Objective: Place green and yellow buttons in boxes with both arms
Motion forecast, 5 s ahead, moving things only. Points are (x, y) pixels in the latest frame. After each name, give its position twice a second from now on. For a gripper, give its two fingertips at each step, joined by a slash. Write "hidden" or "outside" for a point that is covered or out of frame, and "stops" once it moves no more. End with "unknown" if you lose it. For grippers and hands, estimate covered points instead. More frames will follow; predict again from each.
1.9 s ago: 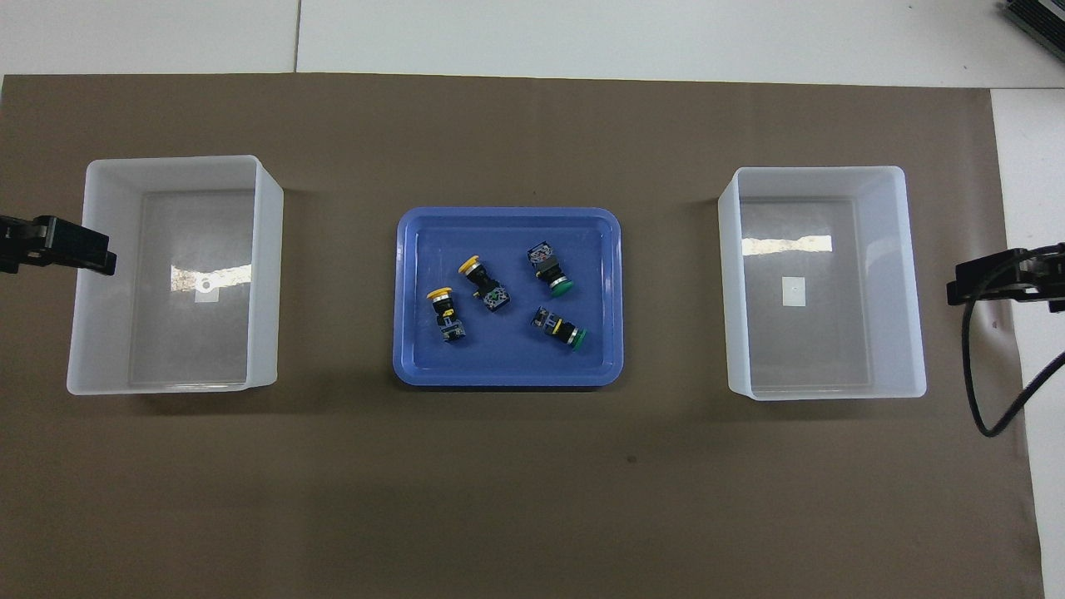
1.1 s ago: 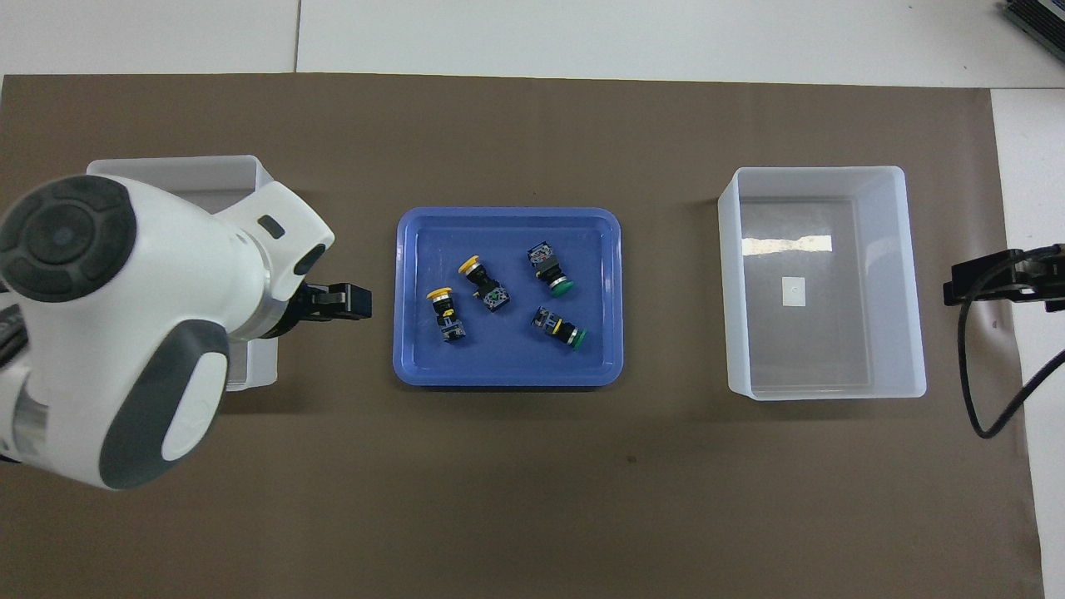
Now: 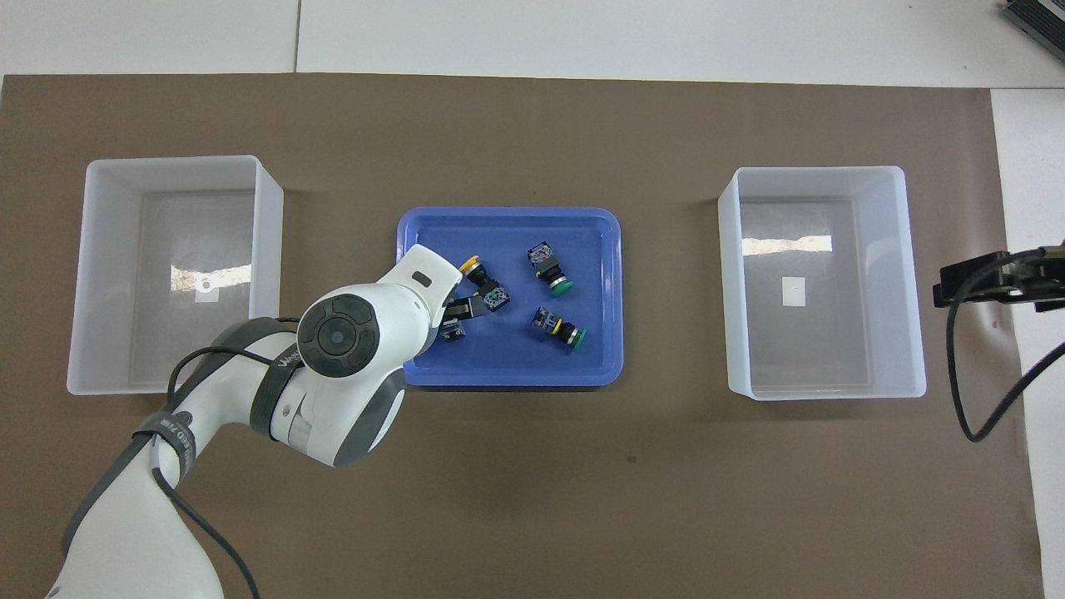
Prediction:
yellow push button: (444, 314) (446, 314) (441, 312) (330, 275) (218, 240) (192, 262) (208, 277) (211, 280) hidden (211, 280) (211, 280)
green push button: (559, 328) (559, 328) (559, 328) (559, 328) (559, 328) (558, 328) (556, 328) (560, 327) (607, 307) (762, 269) (798, 253)
robot's left gripper: (464, 304)/(407, 315) (469, 302)/(422, 316) (456, 305)/(438, 311) (395, 255)/(374, 264) (230, 236)/(206, 238) (217, 270)/(196, 269) (225, 263)/(168, 259) (271, 236)/(207, 245) (422, 246)/(375, 281) (486, 252)/(454, 292) (498, 255)/(471, 292)
robot's right gripper: (1039, 300)/(944, 296) (986, 291)/(897, 294) (855, 286)/(781, 297) (710, 268)/(648, 293) (632, 281)/(577, 311) (593, 321)/(544, 353) (578, 335)/(533, 370) (571, 336)/(554, 348) (627, 318)/(608, 329) (775, 286)/(753, 294) (830, 255)/(813, 268)

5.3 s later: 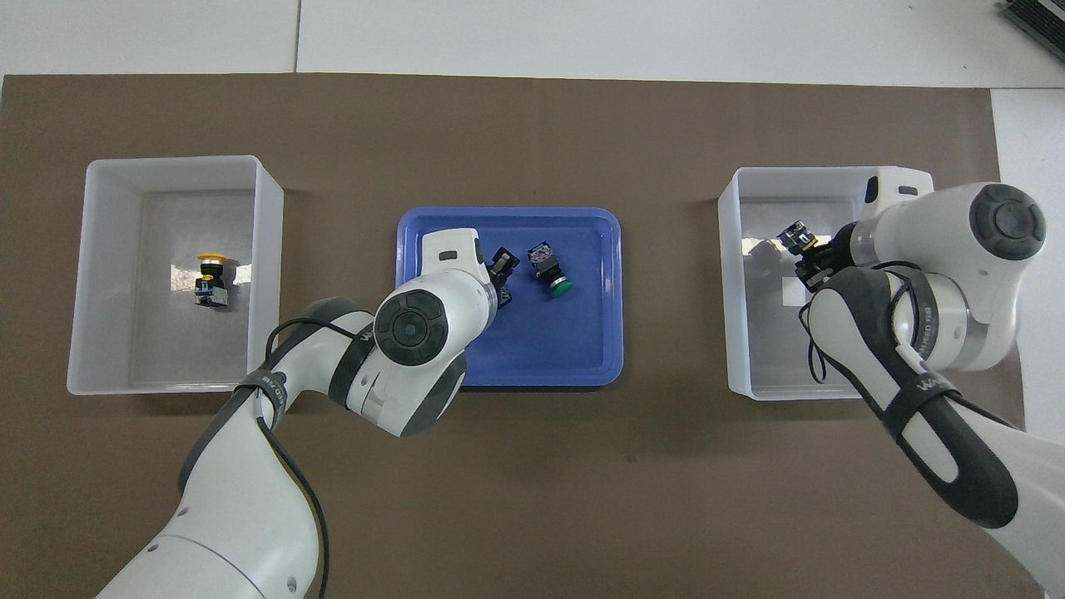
black button contact block: (498, 296) (494, 291) (408, 270) (329, 259) (286, 257) (238, 252) (182, 252) (160, 267) (158, 280) stops
green push button: (551, 268) (551, 268) (551, 268) (551, 268) (551, 268) (548, 271) (573, 264) (675, 251) (781, 262) (799, 286) (795, 306)
robot's left gripper: (505, 265)/(480, 298) (500, 275)/(483, 296) (426, 245)/(403, 264) (301, 237)/(271, 250) (304, 238)/(273, 251) (273, 234)/(241, 244) (171, 230)/(138, 234) (182, 253)/(149, 254) (190, 240)/(123, 240) (308, 231)/(241, 247) (420, 248)/(373, 286)
robot's right gripper: (820, 252)/(804, 265) (844, 237)/(800, 272) (826, 215)/(772, 253) (652, 240)/(598, 272) (583, 256)/(537, 290) (564, 272)/(539, 290) (573, 272)/(556, 283) (692, 253)/(671, 262) (812, 275)/(794, 287) (816, 306)/(800, 318) (832, 291)/(791, 324)

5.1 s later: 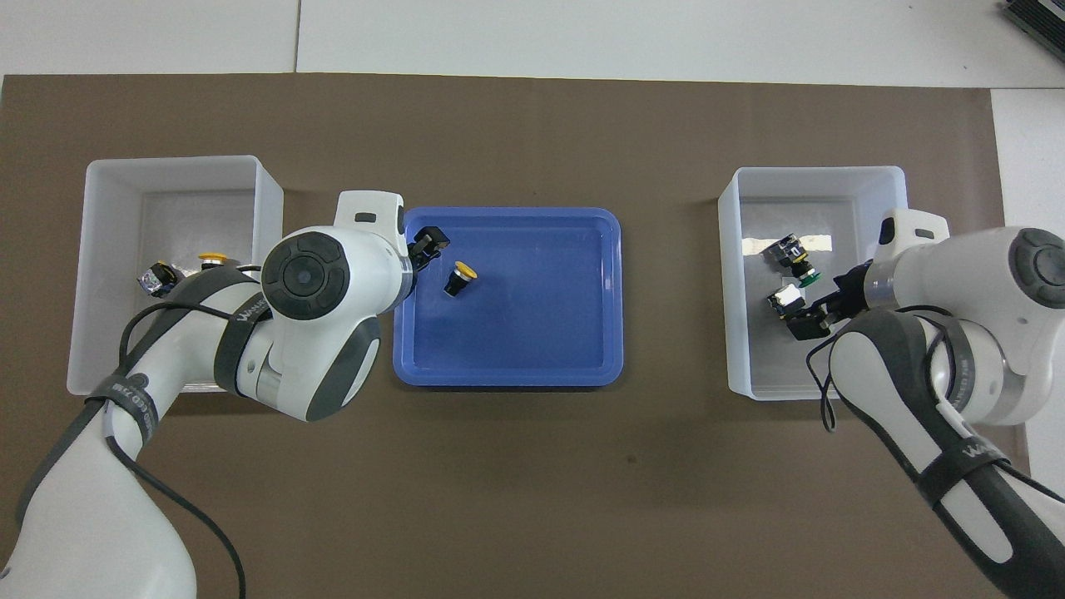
yellow button head: (461, 278) (461, 278) (461, 278) (466, 278) (460, 271) (404, 249) (274, 217) (183, 237) (175, 260) (185, 266) (185, 266)
robot's left gripper: (430, 249)/(386, 289) (463, 249)/(431, 294) (465, 246)/(438, 288) (466, 257)/(448, 285) (465, 255)/(448, 281) (412, 219)/(391, 246) (274, 195)/(244, 216) (168, 215)/(133, 224) (189, 249)/(153, 254) (171, 221)/(104, 228) (152, 218)/(72, 219)
robot's right gripper: (838, 283)/(793, 319) (879, 248)/(817, 272) (883, 254)/(808, 259) (978, 265)/(886, 265) (1015, 280)/(920, 277) (1013, 280)/(918, 277) (1013, 280)/(917, 277) (1013, 280)/(918, 277) (1013, 281)/(918, 277) (1024, 277)/(929, 272) (1035, 275)/(940, 269)

